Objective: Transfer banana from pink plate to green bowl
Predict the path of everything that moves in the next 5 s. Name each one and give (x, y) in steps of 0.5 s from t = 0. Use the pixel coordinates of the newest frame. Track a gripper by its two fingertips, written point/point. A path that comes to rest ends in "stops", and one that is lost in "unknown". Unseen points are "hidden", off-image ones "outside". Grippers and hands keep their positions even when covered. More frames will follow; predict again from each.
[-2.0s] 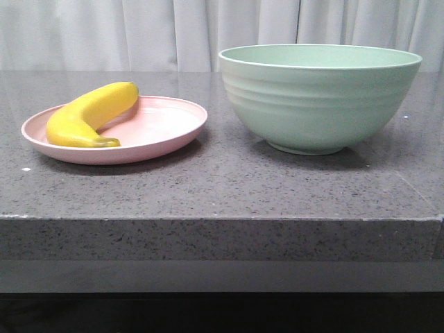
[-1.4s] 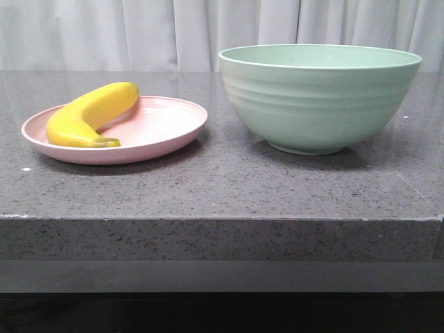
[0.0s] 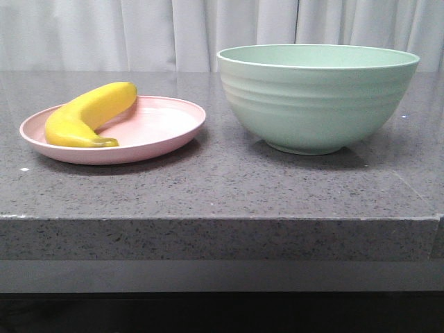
yellow banana: (90, 113) (90, 113) (90, 113) (90, 113) (90, 113) (90, 113) (99, 71) (108, 29) (146, 3) (230, 3) (230, 3)

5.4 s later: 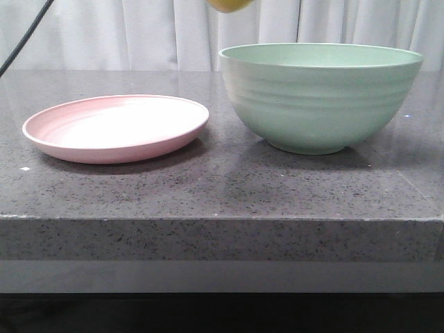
yellow banana: (230, 3) (246, 6) (262, 8) (278, 11) (288, 40) (298, 69) (296, 72) (295, 74) stops
right gripper: outside outside outside outside outside (282, 35)/(318, 36) (285, 28)/(314, 30) (288, 22)/(310, 23) (298, 7)/(306, 15) outside outside

